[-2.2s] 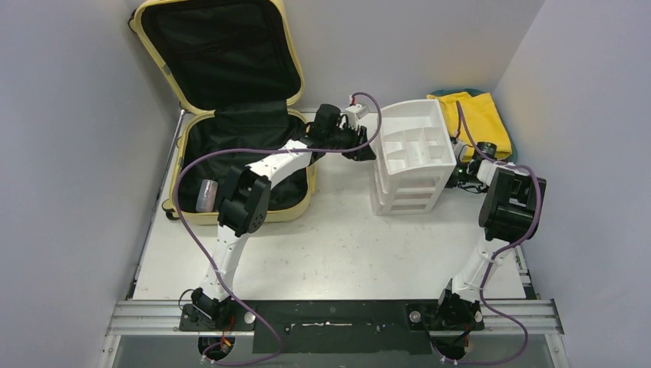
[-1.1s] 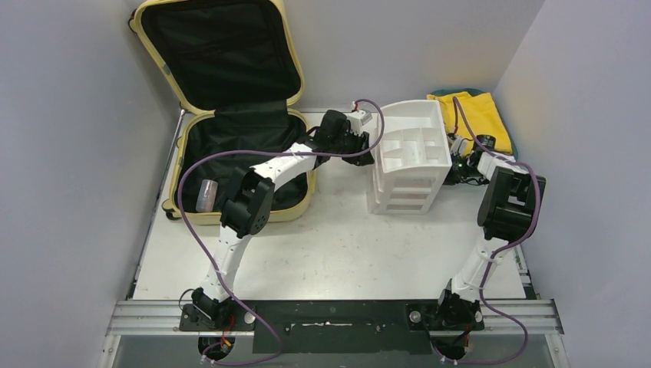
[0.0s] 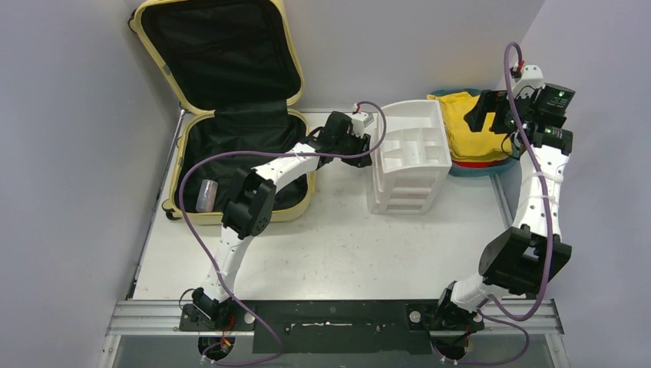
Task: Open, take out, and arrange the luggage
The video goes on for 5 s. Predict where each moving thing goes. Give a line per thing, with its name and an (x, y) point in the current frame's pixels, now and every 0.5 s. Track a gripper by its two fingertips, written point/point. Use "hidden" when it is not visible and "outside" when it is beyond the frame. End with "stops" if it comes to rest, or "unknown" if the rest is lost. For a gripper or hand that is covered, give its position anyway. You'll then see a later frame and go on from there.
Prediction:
clear plastic drawer: (387, 178) (385, 177) (384, 177) (379, 177) (373, 177) (370, 177) (370, 177) (369, 177) (367, 177) (361, 176) (358, 176)
robot's left gripper: (365, 161)/(371, 163) (366, 165)/(371, 167) (362, 163)/(367, 165) (359, 163)/(362, 164) (352, 164)/(352, 164) (342, 164)/(342, 164) (335, 155)/(347, 161) (341, 162)/(353, 168) (341, 166)/(347, 169) (337, 163)/(342, 166) (331, 160)/(342, 166)
robot's right gripper: (465, 116)/(495, 114) (444, 125)/(471, 120) (437, 131)/(463, 125) stops

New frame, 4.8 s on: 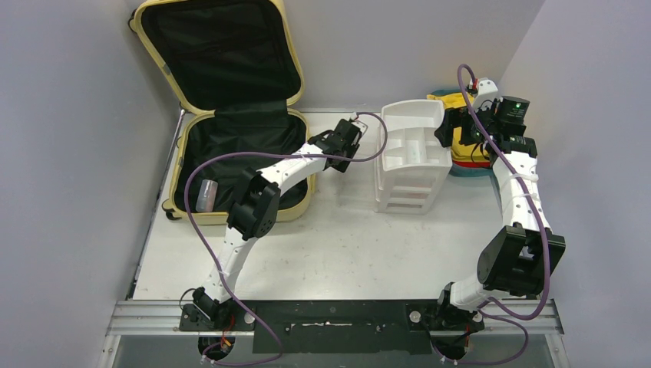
white plastic drawer organizer: (412, 156) (412, 156) (412, 156) (412, 156) (412, 156) (412, 156) (413, 156) (418, 157) (423, 159) stops
clear plastic drawer: (358, 176) (358, 176) (358, 176) (358, 176) (358, 176) (358, 176) (359, 177) (364, 181) (369, 186) stops
small translucent pink case: (206, 195) (206, 195) (206, 195) (206, 195) (207, 190) (208, 181) (219, 171) (281, 160) (344, 148) (371, 167) (374, 183)
robot's left gripper: (334, 162)/(340, 165) (327, 141)/(348, 152) (240, 103)/(270, 115) (193, 180)/(220, 186) (198, 191)/(224, 196) (206, 196)/(217, 198) (207, 157)/(218, 159) (289, 118)/(298, 122) (357, 144)/(364, 145) (368, 168)/(376, 167) (365, 170)/(382, 168)
robot's right gripper: (437, 132)/(464, 126) (437, 132)/(464, 126) (437, 133)/(464, 126) (435, 134)/(462, 127) (435, 134)/(461, 127) (435, 135)/(461, 128) (437, 134)/(463, 128) (446, 134)/(472, 131) stops

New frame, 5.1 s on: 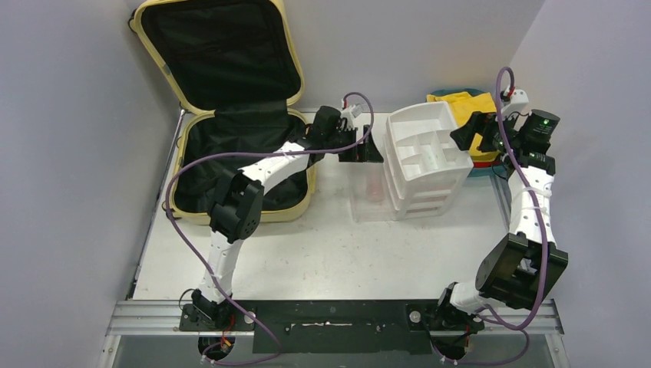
white plastic drawer organizer: (425, 160) (425, 160) (425, 160) (425, 160) (421, 160) (413, 160) stops
clear plastic drawer: (371, 187) (371, 187) (372, 187) (372, 187) (376, 186) (385, 184) stops
robot's left gripper: (365, 160)/(382, 160) (338, 149)/(354, 156) (336, 162)/(337, 162) (342, 186)/(342, 186) (356, 182)/(356, 182) (365, 186)/(365, 186) (369, 182)/(369, 182) (352, 173)/(353, 173) (349, 153)/(350, 153) (359, 166)/(360, 166) (369, 167)/(370, 168)
robot's right gripper: (453, 133)/(478, 130) (478, 124)/(503, 124) (478, 149)/(478, 149) (462, 158)/(462, 158) (436, 164)/(437, 164) (423, 165)/(424, 165) (418, 167)/(418, 167) (423, 164)/(427, 166) (435, 157)/(438, 157) (450, 142)/(453, 142) (443, 139)/(445, 138)

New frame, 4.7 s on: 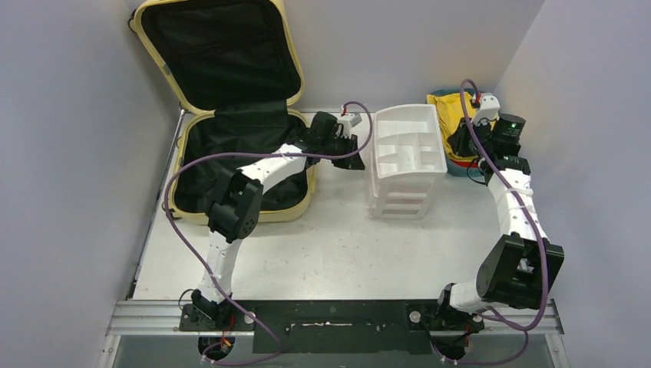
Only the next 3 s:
robot's left gripper: (363, 168)/(364, 168) (370, 168)/(371, 169) (350, 153)/(352, 154) (257, 110)/(281, 119) (206, 156)/(239, 168) (200, 183)/(234, 192) (208, 192)/(240, 208)
robot's right gripper: (449, 139)/(451, 138) (440, 139)/(442, 139) (447, 139)/(449, 139) (477, 121)/(513, 118) (455, 153)/(491, 139) (431, 195)/(464, 173) (421, 231)/(460, 210)

